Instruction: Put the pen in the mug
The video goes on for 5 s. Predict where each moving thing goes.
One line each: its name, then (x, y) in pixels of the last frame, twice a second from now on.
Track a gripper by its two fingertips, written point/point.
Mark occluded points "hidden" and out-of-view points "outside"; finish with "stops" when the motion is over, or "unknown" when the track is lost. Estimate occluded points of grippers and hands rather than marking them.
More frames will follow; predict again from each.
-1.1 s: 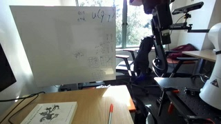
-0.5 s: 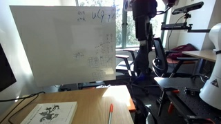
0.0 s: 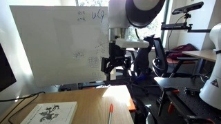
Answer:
grey pen with orange cap: (110, 115) (110, 115) (110, 115) (110, 115) (110, 115) (106, 113) (100, 107) (101, 105) (104, 104) (105, 102) (99, 108)
gripper: (124, 77)/(109, 81) (119, 89)/(103, 90) (119, 102)/(105, 101) (116, 109)/(105, 107) (115, 110)/(106, 109) (111, 110)/(108, 110) (102, 105)/(99, 105) (99, 99)/(96, 100) (100, 100)/(98, 102) (100, 99)/(98, 101) (94, 103)/(92, 105)

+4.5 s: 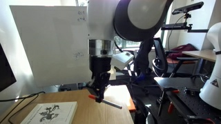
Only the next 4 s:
grey pen with orange cap: (105, 102) (100, 107) (94, 113) (89, 118) hidden hidden hidden hidden hidden
gripper: (100, 99)/(98, 101) (95, 102)/(93, 105) (88, 110)/(88, 112) (85, 117)/(86, 119) outside outside outside outside outside

